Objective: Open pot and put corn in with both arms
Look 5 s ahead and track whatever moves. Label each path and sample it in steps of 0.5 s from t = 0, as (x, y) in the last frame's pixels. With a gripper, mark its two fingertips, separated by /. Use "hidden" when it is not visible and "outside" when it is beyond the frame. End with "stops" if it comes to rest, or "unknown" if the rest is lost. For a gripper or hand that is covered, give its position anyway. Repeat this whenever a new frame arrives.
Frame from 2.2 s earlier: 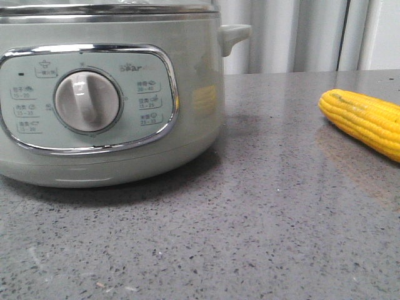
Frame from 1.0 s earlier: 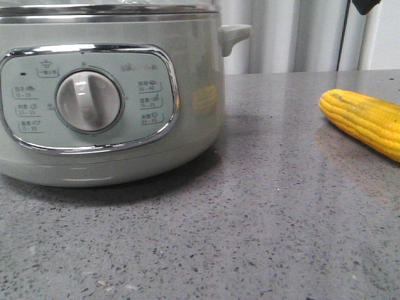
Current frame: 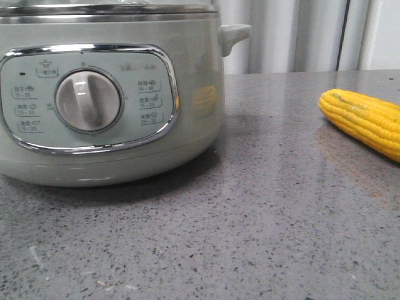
glass pot lid: (104, 6) (104, 6) (103, 6) (95, 4) (88, 2) hidden hidden hidden hidden hidden hidden

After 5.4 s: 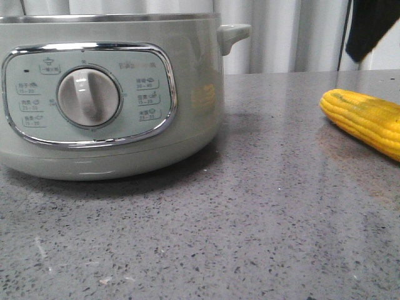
yellow corn cob: (367, 121) (365, 108) (359, 65) hidden (146, 6) hidden hidden hidden hidden hidden hidden
right gripper: (357, 62)/(399, 50) (345, 113)/(392, 98) (329, 79)/(377, 66) outside outside (146, 6)/(151, 1) outside outside outside outside outside

